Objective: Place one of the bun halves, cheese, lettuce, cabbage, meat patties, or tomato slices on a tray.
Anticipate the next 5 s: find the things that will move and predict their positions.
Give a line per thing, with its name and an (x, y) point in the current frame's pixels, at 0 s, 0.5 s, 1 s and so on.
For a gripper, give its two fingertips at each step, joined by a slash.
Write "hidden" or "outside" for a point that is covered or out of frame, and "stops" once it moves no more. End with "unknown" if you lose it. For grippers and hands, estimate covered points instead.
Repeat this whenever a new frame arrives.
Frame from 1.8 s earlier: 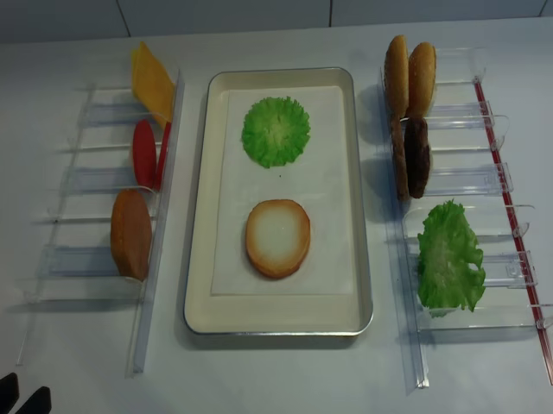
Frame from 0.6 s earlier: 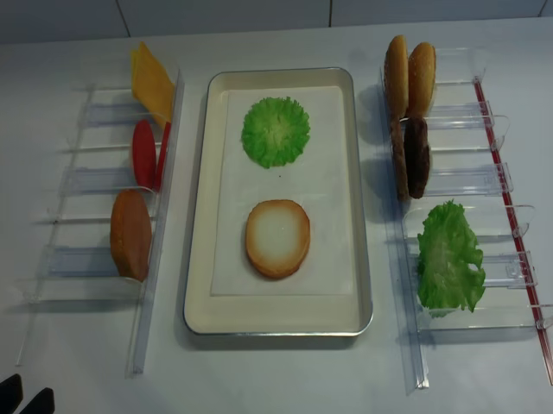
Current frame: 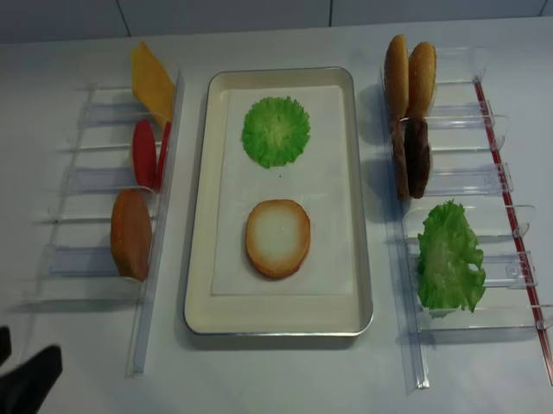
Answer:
red tomato slice: (162, 156) (162, 156) (162, 156) (162, 156) (162, 156) (161, 157) (162, 148) (172, 134) (206, 181) (261, 239) (282, 232)
black robot gripper: (6, 328)/(58, 348) (68, 239)/(106, 249) (123, 151)/(152, 158) (142, 151)/(181, 160) (151, 157)/(189, 168) (153, 162)/(173, 166) (156, 155)/(164, 154) (167, 138)/(174, 136) (202, 188)/(207, 184) (257, 249)/(258, 244) (280, 237)/(278, 238)

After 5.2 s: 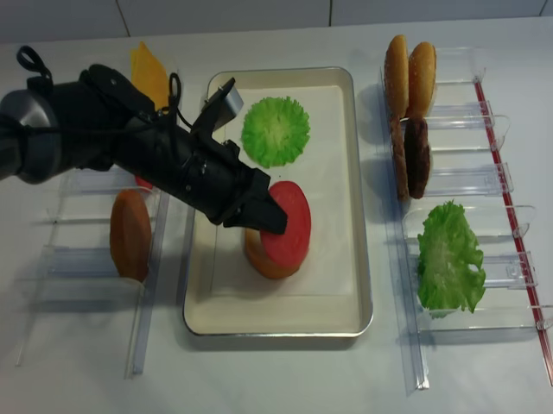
red tomato slice: (285, 224) (285, 221) (285, 223) (283, 224) (280, 226) (278, 229) (277, 231) stops
black robot gripper: (283, 228)/(281, 231) (283, 225)/(281, 228) (283, 226)/(281, 229) (282, 228)/(274, 231) (277, 233)/(261, 237) (272, 240)/(257, 246) (248, 223)/(231, 227) (222, 206)/(205, 207) (188, 181)/(170, 178) (101, 179)/(76, 187) (21, 262)/(48, 276)

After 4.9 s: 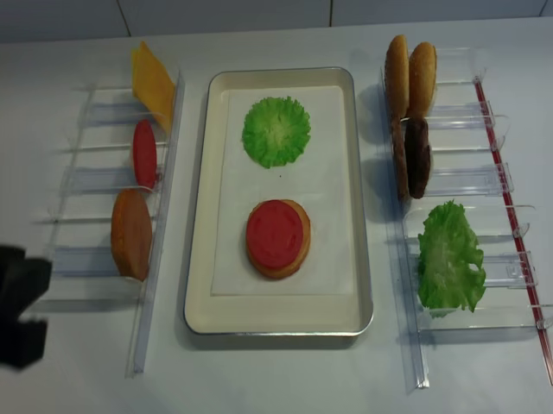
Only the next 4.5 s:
black robot gripper: (21, 252)/(48, 266) (20, 316)/(47, 329) (20, 380)/(46, 393) (13, 379)/(39, 388) (7, 378)/(32, 383) (0, 378)/(25, 377) stops

